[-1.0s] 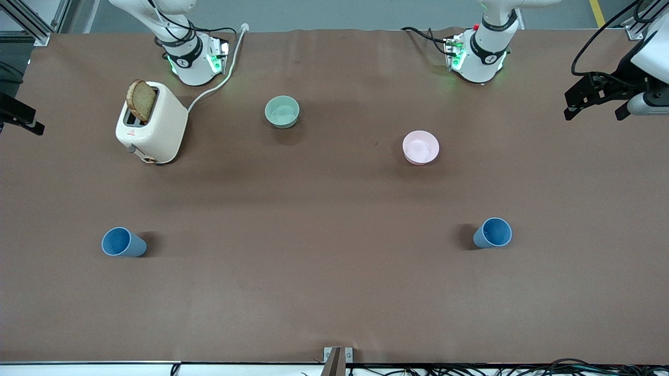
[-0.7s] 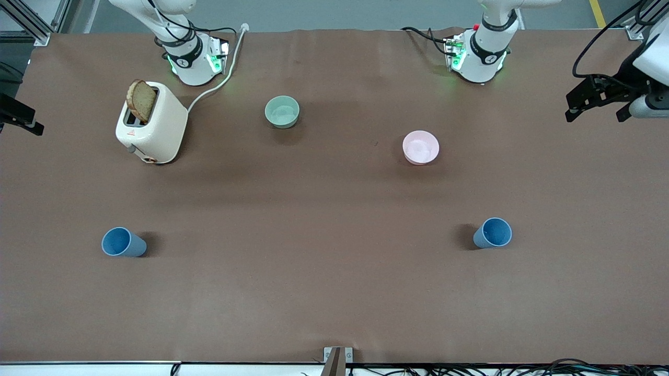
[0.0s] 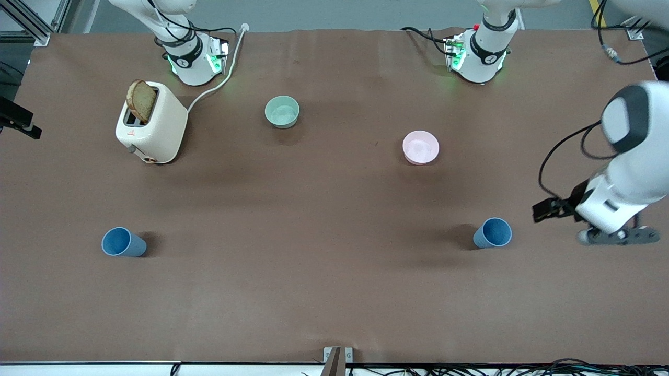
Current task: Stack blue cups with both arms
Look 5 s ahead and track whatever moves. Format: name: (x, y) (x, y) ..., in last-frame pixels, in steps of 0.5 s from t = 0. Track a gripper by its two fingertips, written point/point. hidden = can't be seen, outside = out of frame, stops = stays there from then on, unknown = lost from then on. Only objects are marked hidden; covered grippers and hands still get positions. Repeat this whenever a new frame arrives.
blue cup: (492, 233) (492, 233) (492, 233) (476, 230) (416, 210) (376, 205) (344, 206) (335, 206) stops
blue cup: (123, 242) (123, 242) (123, 242) (123, 242) (124, 242) (116, 240) (105, 238) (73, 210) (58, 168) (117, 159) (223, 169)
robot's left gripper: (537, 219)/(574, 218) (500, 237)/(530, 237) (499, 230)/(510, 229) (497, 232)/(498, 232) (424, 208)/(426, 208) (357, 184)/(358, 183) (337, 201)/(339, 201) (343, 222)/(360, 216) (427, 226)/(463, 216) (533, 191)/(580, 187) (568, 149)/(615, 149)
robot's right gripper: outside/(38, 135) outside/(37, 168) (26, 215)/(62, 217) (61, 240)/(92, 242) (88, 243)/(114, 244) (105, 241)/(115, 242) (103, 243)/(105, 243) (58, 211)/(61, 211) (27, 156)/(30, 156) (92, 153)/(94, 153) (208, 165)/(210, 166)

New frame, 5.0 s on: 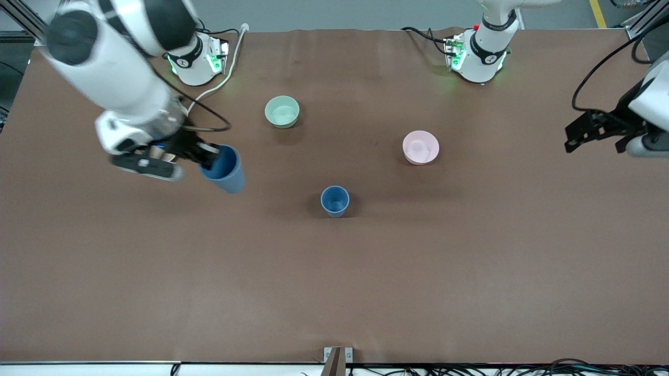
blue cup: (223, 169) (306, 182) (337, 177) (339, 182) (339, 187) (334, 200) stops
robot's left gripper: (568, 149)/(615, 149) (560, 118)/(605, 120) (556, 117)/(601, 118) (554, 116)/(600, 118) (564, 122)/(610, 124) (568, 129)/(614, 130) (566, 133)/(612, 134) (570, 136)/(615, 137) (576, 136)/(622, 136) (577, 142)/(623, 141) (576, 144)/(622, 144)
robot's right gripper: (208, 165)/(210, 166) (293, 180)/(295, 180) (324, 173)/(325, 173) (326, 176)/(328, 176) (325, 184)/(327, 185) (315, 186)/(331, 190) (222, 191)/(256, 200) (110, 154)/(145, 163) (24, 111)/(68, 115) (11, 128)/(56, 127) (11, 137)/(56, 136)

